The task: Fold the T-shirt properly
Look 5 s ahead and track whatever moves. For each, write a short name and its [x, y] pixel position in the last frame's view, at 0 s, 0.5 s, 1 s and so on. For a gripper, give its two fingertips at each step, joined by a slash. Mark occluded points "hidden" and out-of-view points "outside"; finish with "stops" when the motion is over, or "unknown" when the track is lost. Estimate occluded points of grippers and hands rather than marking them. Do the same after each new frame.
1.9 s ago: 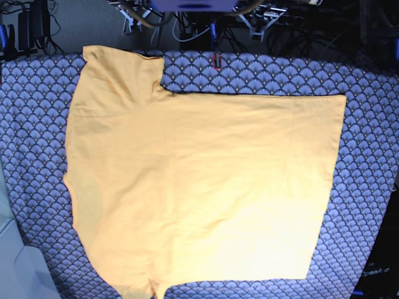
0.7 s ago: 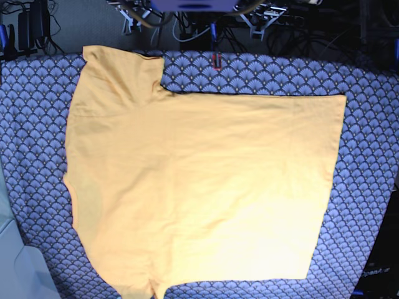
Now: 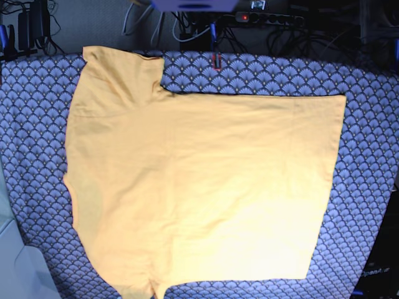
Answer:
robot's left gripper: outside outside outside outside [335, 12]/[335, 12] [374, 49]/[374, 49] [392, 62]/[392, 62] outside/[394, 72] [395, 70]/[382, 73] [386, 98]/[366, 101] [363, 106]/[343, 111]
robot's right gripper: outside outside outside outside [91, 41]/[90, 41] [91, 75]/[83, 77] [87, 74]/[80, 74] [94, 78]/[88, 78] [102, 79]/[101, 79] stops

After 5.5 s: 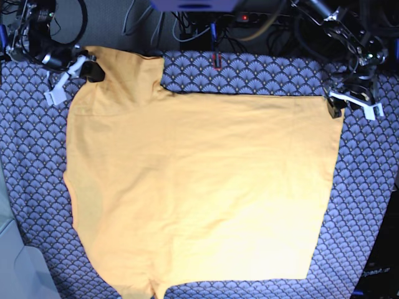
yellow T-shirt: [190, 176] [190, 176] [190, 176] [192, 183] [193, 190] [195, 196] [194, 211] [194, 218] stops
robot's left gripper: [348, 108]/[330, 114] [342, 99]/[333, 102] [333, 106]/[324, 108] [329, 103]/[328, 103] [336, 109]/[335, 110] [345, 139]/[344, 139] [332, 169]/[331, 170] [340, 195]/[339, 196] [328, 211]/[327, 211] [336, 224]/[335, 224] [331, 221]/[330, 222]
robot's right gripper: [102, 77]/[101, 77] [105, 77]/[104, 77] [105, 77]/[104, 77] [102, 78]/[102, 78] [91, 104]/[90, 104] [84, 139]/[83, 140] [70, 170]/[69, 171] [79, 198]/[78, 198] [85, 209]/[84, 209] [90, 213]/[89, 213] [96, 215]/[95, 215]

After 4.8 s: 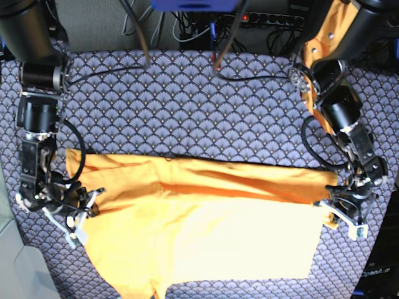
robot's left gripper: [331, 221]/[330, 221] [336, 220]/[335, 220] [345, 219]/[331, 220] [342, 179]/[322, 180] [343, 175]/[322, 176] [347, 175]/[327, 176] [347, 174]/[327, 176] [347, 174]/[326, 176] [339, 177]/[320, 179] [340, 177]/[321, 181] [338, 172]/[320, 177]
robot's right gripper: [97, 211]/[96, 212] [97, 216]/[95, 217] [96, 224]/[86, 227] [95, 185]/[86, 188] [69, 167]/[60, 169] [54, 161]/[44, 162] [68, 165]/[57, 167] [82, 159]/[71, 160] [86, 161]/[74, 162] [85, 160]/[82, 161] [84, 160]/[81, 160]

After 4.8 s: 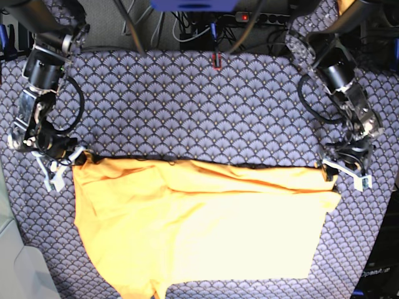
yellow T-shirt: [197, 220] [197, 220] [197, 220] [197, 220] [197, 220] [199, 214] [201, 197] [204, 177] [206, 165] [207, 155] [208, 149]
robot's left gripper: [344, 175]/[325, 180] [340, 174]/[321, 179] [333, 175]/[315, 181] [338, 175]/[320, 183] [329, 182]/[325, 184] [330, 175]/[329, 175] [343, 160]/[342, 160] [351, 126]/[349, 126] [351, 114]/[350, 114] [355, 99]/[354, 99] [356, 88]/[355, 88]
robot's right gripper: [84, 160]/[82, 160] [84, 160]/[81, 160] [84, 160]/[81, 160] [83, 160]/[81, 160] [81, 159]/[79, 160] [80, 156]/[77, 156] [67, 137]/[64, 137] [68, 108]/[66, 109] [74, 88]/[72, 89] [71, 78]/[69, 79] [72, 74]/[70, 74]

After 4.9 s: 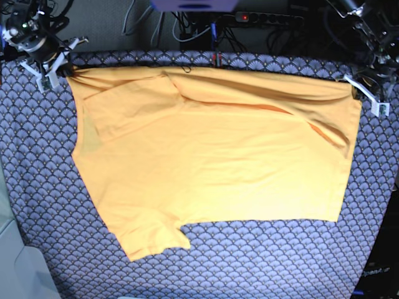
robot's left gripper: [356, 89]/[354, 89] [356, 88]/[355, 88] [378, 76]/[354, 79] [381, 79]/[357, 81] [382, 83]/[357, 86] [394, 102]/[367, 105] [398, 157]/[371, 161] [343, 209]/[316, 207] [347, 210]/[320, 209] [349, 190]/[322, 187] [349, 190]/[322, 187]
robot's right gripper: [72, 73]/[70, 74] [65, 72]/[61, 73] [52, 70]/[33, 74] [38, 80]/[20, 82] [38, 84]/[19, 86] [42, 90]/[23, 92] [30, 164]/[12, 168] [95, 209]/[80, 213] [108, 208]/[92, 211] [116, 197]/[101, 200] [119, 196]/[109, 198]

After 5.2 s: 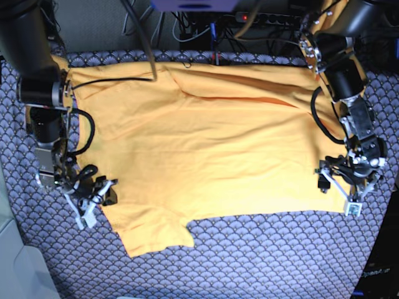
robot's left gripper: [350, 192]/[323, 189] [349, 192]/[322, 189] [347, 182]/[321, 178] [347, 181]/[320, 178] [346, 191]/[320, 190] [351, 195]/[327, 201] [348, 194]/[325, 201] [345, 192]/[322, 198] [336, 193]/[335, 193] [339, 192]/[338, 192] [344, 190]/[343, 190]
robot's right gripper: [117, 200]/[113, 201] [111, 207]/[94, 210] [112, 198]/[96, 199] [113, 199]/[104, 200] [105, 201]/[104, 201] [102, 200]/[101, 200] [99, 199]/[98, 200] [99, 195]/[98, 196] [99, 195]/[99, 195] [92, 195]/[91, 195] [91, 183]/[91, 183]

